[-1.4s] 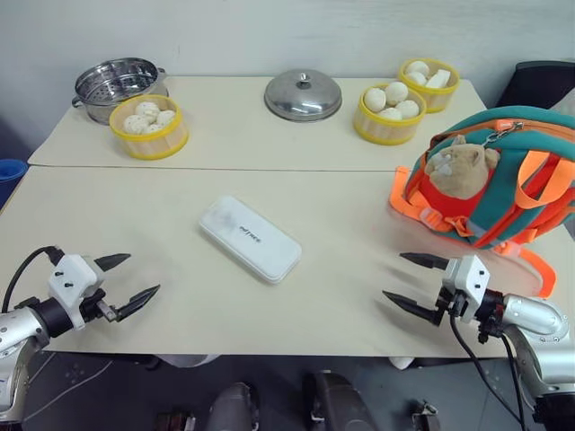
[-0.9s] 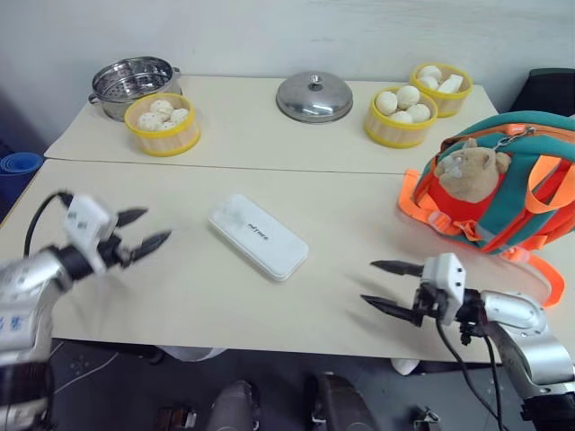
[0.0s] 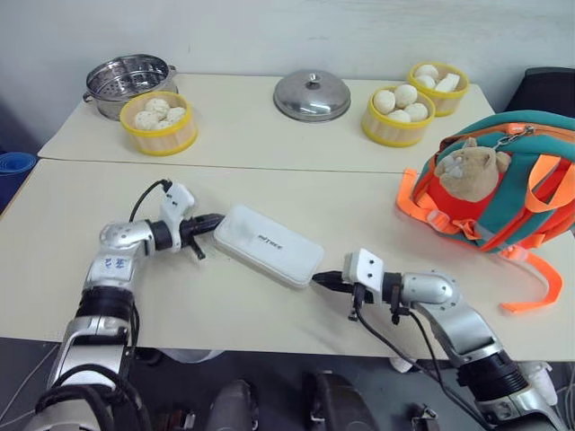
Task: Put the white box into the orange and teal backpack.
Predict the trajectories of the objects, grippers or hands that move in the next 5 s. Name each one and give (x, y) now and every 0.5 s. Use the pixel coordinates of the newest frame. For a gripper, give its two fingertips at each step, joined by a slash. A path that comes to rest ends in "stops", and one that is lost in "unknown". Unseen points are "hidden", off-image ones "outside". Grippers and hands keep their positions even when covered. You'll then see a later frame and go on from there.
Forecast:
white box: (269, 246) (283, 254) (297, 260) (301, 265) (304, 271) (306, 276) (298, 271) (234, 258) (175, 243) (229, 172) (289, 190)
orange and teal backpack: (505, 181) (505, 181) (505, 181) (505, 181) (505, 181) (505, 181) (501, 176) (451, 180) (397, 202) (399, 200) (403, 203)
beige plush zipper charm: (471, 172) (471, 172) (471, 172) (471, 172) (471, 172) (471, 172) (464, 165) (386, 155) (349, 203) (358, 210) (356, 222)
left gripper: (225, 216)/(224, 218) (228, 235)/(222, 242) (234, 246)/(223, 259) (251, 252)/(242, 267) (266, 263)/(263, 276) (281, 274)/(283, 285) (275, 271)/(277, 280) (215, 257)/(221, 267) (158, 245)/(165, 255) (211, 183)/(218, 192) (295, 190)/(300, 201)
right gripper: (313, 276)/(312, 278) (337, 268)/(337, 271) (356, 266)/(356, 269) (390, 266)/(382, 272) (442, 268)/(421, 282) (494, 271)/(459, 292) (482, 212)/(449, 230) (379, 192)/(358, 205) (376, 238)/(367, 252) (396, 238)/(390, 251) (387, 244)/(380, 256)

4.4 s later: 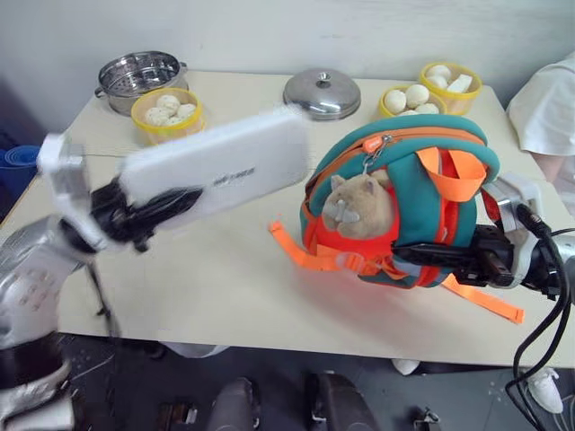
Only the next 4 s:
white box: (214, 168) (289, 190) hidden hidden hidden hidden hidden hidden hidden
beige plush zipper charm: (358, 207) (357, 223) (353, 219) (339, 216) (351, 204) (332, 208) (305, 217) (286, 222) (281, 218)
left gripper: (196, 181)/(204, 189) (270, 193)/(276, 204) (394, 179)/(396, 191) (288, 186)/(293, 223) (336, 189)/(344, 229) (323, 199)/(330, 231) (296, 211)/(301, 232) (251, 231)/(260, 254) (186, 259)/(205, 295)
right gripper: (398, 237)/(392, 250) (388, 243)/(382, 256) (380, 245)/(373, 258) (371, 220)/(364, 229) (370, 221)/(362, 230) (374, 227)/(366, 236) (379, 234)/(373, 242) (399, 238)/(385, 257) (448, 233)/(428, 273)

